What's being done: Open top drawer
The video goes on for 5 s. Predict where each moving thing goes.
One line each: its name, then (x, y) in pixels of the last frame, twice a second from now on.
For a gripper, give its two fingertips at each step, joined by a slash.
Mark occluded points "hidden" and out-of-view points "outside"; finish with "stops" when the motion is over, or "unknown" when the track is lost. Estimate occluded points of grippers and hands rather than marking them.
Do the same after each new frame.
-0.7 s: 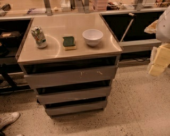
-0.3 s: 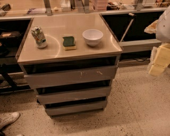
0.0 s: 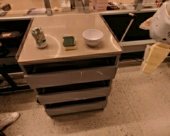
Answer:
robot gripper with yellow fingers: (145, 74)/(140, 27) (121, 79)/(117, 36) (111, 83)/(110, 42) (109, 88)/(108, 48) (104, 94)/(103, 59) (100, 95)/(98, 63) (96, 95)/(93, 64) (94, 94)/(91, 65) (95, 93)/(92, 65) (96, 92)/(93, 66) (97, 93)/(93, 67)

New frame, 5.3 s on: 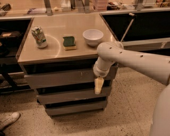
gray top drawer: (70, 64) (70, 67) (70, 71) (71, 74) (71, 76) (71, 76) (71, 78) (71, 80) (71, 84) (72, 85) (72, 86)
robot gripper with yellow fingers: (97, 94)/(94, 68) (99, 97)/(95, 70) (102, 100)/(97, 73) (104, 103)/(99, 75) (107, 108)/(101, 78) (108, 111)/(101, 79) (109, 112)/(101, 81) (109, 115)/(101, 84) (109, 120)/(101, 88) (110, 120)/(101, 89) (111, 122)/(102, 91)

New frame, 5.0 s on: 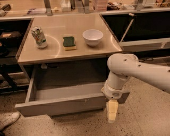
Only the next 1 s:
gray top drawer: (72, 86) (72, 89) (72, 91)
robot gripper with yellow fingers: (111, 122)/(102, 91) (116, 128)/(106, 94) (120, 133)/(108, 96)

